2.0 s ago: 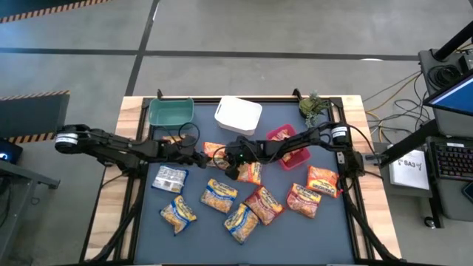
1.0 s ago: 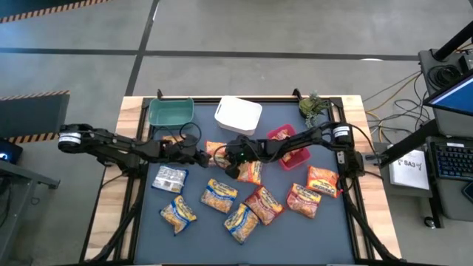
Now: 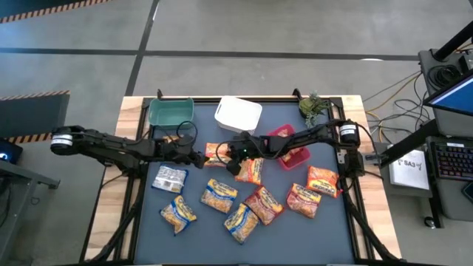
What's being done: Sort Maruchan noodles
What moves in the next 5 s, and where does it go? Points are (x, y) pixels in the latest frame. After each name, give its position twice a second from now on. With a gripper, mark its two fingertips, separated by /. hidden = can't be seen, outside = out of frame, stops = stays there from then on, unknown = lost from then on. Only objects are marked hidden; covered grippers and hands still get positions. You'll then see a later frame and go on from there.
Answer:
orange noodle packet: (218, 155) (220, 154) (222, 154) (223, 153) (221, 149) (206, 137) (181, 115) (169, 102) (178, 105) (184, 107) (186, 108)
robot's left gripper: (203, 156)/(209, 158) (209, 155)/(215, 158) (211, 156)/(218, 158) (215, 154)/(220, 156) (214, 153)/(217, 154) (193, 131)/(197, 134) (159, 103)/(164, 106) (163, 103)/(168, 105) (174, 107)/(179, 109) (180, 109)/(184, 111) (182, 108)/(188, 111)
robot's right gripper: (226, 154)/(226, 153) (231, 155)/(231, 155) (234, 156)/(234, 156) (232, 156)/(232, 156) (230, 150)/(230, 150) (230, 142)/(230, 141) stops

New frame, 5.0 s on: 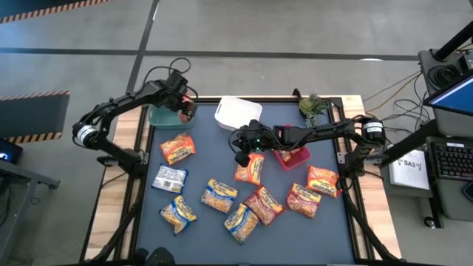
robot's left gripper: (182, 108)/(188, 111) (184, 110)/(191, 113) (179, 105)/(187, 108) (194, 123)/(198, 130) (204, 173)/(203, 184) (203, 190)/(202, 200) (209, 194)/(209, 200) (212, 198)/(212, 202) (205, 193)/(205, 196) stops
robot's right gripper: (232, 143)/(232, 143) (232, 143)/(232, 143) (233, 143)/(233, 143) (232, 148)/(232, 147) (232, 181)/(232, 181) (236, 201)/(236, 201) (235, 206)/(235, 206) (237, 205)/(238, 204) (232, 205)/(238, 199) (225, 202)/(232, 196) (216, 197)/(222, 192)

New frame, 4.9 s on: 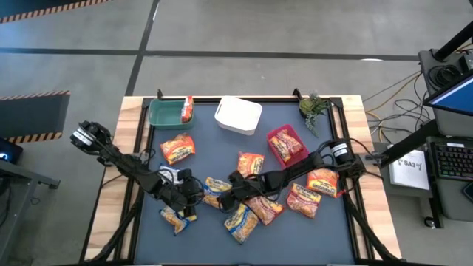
blue noodle packet: (216, 193) (215, 192) (218, 181) (228, 148) (236, 121) (243, 115) (249, 114) (252, 114) stops
robot's left gripper: (203, 193)/(203, 197) (203, 193)/(204, 197) (203, 191)/(203, 195) (201, 170)/(201, 174) (202, 147)/(203, 151) (200, 136)/(201, 140) stops
robot's right gripper: (216, 198)/(223, 193) (217, 196)/(221, 193) (220, 188)/(222, 186) (233, 149)/(236, 147) (235, 122)/(239, 120) (246, 113)/(249, 111) (251, 113)/(255, 112) stops

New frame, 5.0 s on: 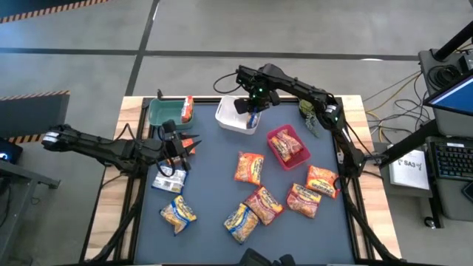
orange noodle packet: (177, 149) (177, 149) (177, 149) (177, 149) (177, 149) (177, 149) (177, 148) (189, 150) (208, 154) (217, 170) (218, 170)
robot's left gripper: (199, 136)/(201, 140) (199, 136)/(201, 140) (198, 139)/(200, 143) (197, 154)/(198, 157) (193, 158)/(194, 161) (190, 154)/(192, 161) (188, 149)/(190, 154) (191, 151)/(191, 151) (209, 155)/(209, 155) (205, 156)/(205, 156) (215, 169)/(216, 173)
robot's right gripper: (250, 114)/(255, 113) (256, 113)/(261, 112) (247, 115)/(251, 112) (233, 146)/(234, 143) (237, 160)/(237, 156) (247, 159)/(247, 155) (252, 158)/(252, 154) stops

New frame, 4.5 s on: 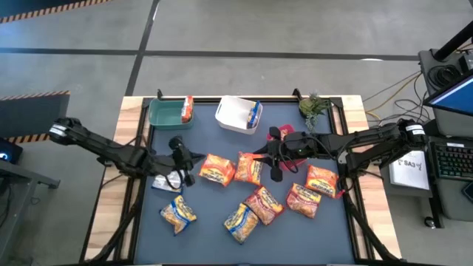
orange noodle packet: (217, 170) (218, 170) (218, 169) (219, 169) (220, 168) (220, 168) (217, 163) (212, 156) (208, 149) (195, 128) (182, 104)
robot's left gripper: (205, 156)/(205, 156) (215, 169)/(216, 173) (221, 174)/(222, 183) (219, 172)/(219, 185) (222, 170)/(222, 180) (226, 168)/(227, 178) (228, 168)/(229, 176) (229, 171)/(229, 171) (226, 158)/(226, 158) (197, 128)/(198, 128) (183, 105)/(184, 105)

